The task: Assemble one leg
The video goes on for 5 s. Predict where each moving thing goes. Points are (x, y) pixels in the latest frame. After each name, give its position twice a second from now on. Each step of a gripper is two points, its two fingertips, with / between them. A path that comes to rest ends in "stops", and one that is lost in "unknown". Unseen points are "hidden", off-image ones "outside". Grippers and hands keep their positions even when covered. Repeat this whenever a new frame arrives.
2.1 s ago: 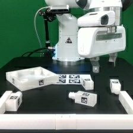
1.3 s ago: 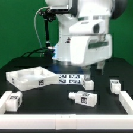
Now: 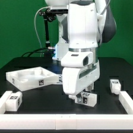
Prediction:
white table leg with tags: (84, 98) (85, 91) (86, 71) (88, 71) (97, 70) (101, 72) (100, 77) (101, 79) stops
gripper: (81, 102)/(87, 97) (83, 95)/(87, 92) (82, 75)/(87, 73) (83, 75)/(87, 73) (100, 70)/(104, 69) (98, 75)/(102, 73) (99, 79)/(103, 78) (98, 73)/(108, 70) (111, 74)/(125, 71) (108, 76)/(123, 73) (112, 88)/(127, 85)

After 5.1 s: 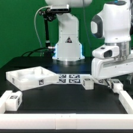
white table leg with tags: (117, 86) (118, 83) (119, 81) (120, 81) stops
white table leg with tags: (87, 83) (87, 83) (87, 83) (87, 83) (87, 83) (87, 83) (86, 83) (84, 83) (83, 83) (80, 81) (77, 80)
gripper: (112, 88)/(127, 85) (118, 86)/(125, 84) (115, 83)/(121, 81) (118, 83)/(124, 81) (113, 72)/(126, 69) (98, 64)/(112, 61) (84, 76)/(99, 73) (74, 86)/(89, 83) (79, 85)/(86, 84) (75, 83)/(81, 82) (74, 83)/(81, 82)

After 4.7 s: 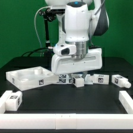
white square tabletop: (32, 78) (32, 78) (32, 78) (32, 78) (32, 78) (32, 78) (32, 78) (32, 78) (35, 76) (51, 67) (75, 78)
gripper: (74, 83)/(81, 82) (72, 83)/(83, 81) (55, 67)/(71, 64) (48, 66)/(63, 62) (28, 67)/(44, 63) (13, 71)/(29, 67) (3, 82)/(19, 78) (9, 84)/(20, 81) (14, 82)/(15, 82) (31, 69)/(33, 69) (49, 78)/(51, 78)

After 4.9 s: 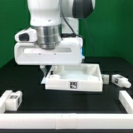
white square tabletop: (74, 77) (79, 81) (88, 90) (97, 100) (99, 101) (99, 104) (99, 105) stops
gripper: (49, 78)/(51, 78) (49, 79)/(51, 79) (58, 89)/(60, 90) (69, 100)/(71, 100) (69, 100)/(71, 100) (70, 107)/(72, 107) (69, 106)/(71, 106) (69, 107)/(71, 107) (70, 108)/(72, 108) (62, 99)/(73, 99) (58, 84)/(79, 85)

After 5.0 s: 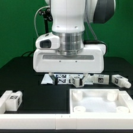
white table leg with tags: (77, 80) (77, 80) (77, 80) (77, 80) (77, 80) (77, 80) (77, 80) (77, 80) (77, 80) (84, 74) (89, 70)
gripper: (58, 84)/(79, 85) (63, 81)/(84, 81) (73, 76)/(93, 75) (71, 77)/(89, 74) (70, 77)/(87, 75) (71, 77)/(87, 75) (72, 79)/(88, 78) (69, 79)/(85, 79) (73, 79)/(82, 79) (80, 72)/(87, 72) (86, 66)/(95, 66)

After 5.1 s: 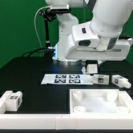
white table leg with tags: (90, 69) (107, 61) (109, 65) (110, 69) (119, 82) (126, 88) (123, 91) (124, 95) (125, 97) stops
gripper: (87, 66)/(95, 66) (102, 57)/(112, 57) (104, 60)/(114, 59) (107, 60)/(117, 59) (110, 72)/(121, 72) (119, 80)/(130, 80) (116, 84)/(126, 83) (120, 85)/(130, 85) (118, 89)/(128, 89) (118, 90)/(128, 89) (115, 90)/outside

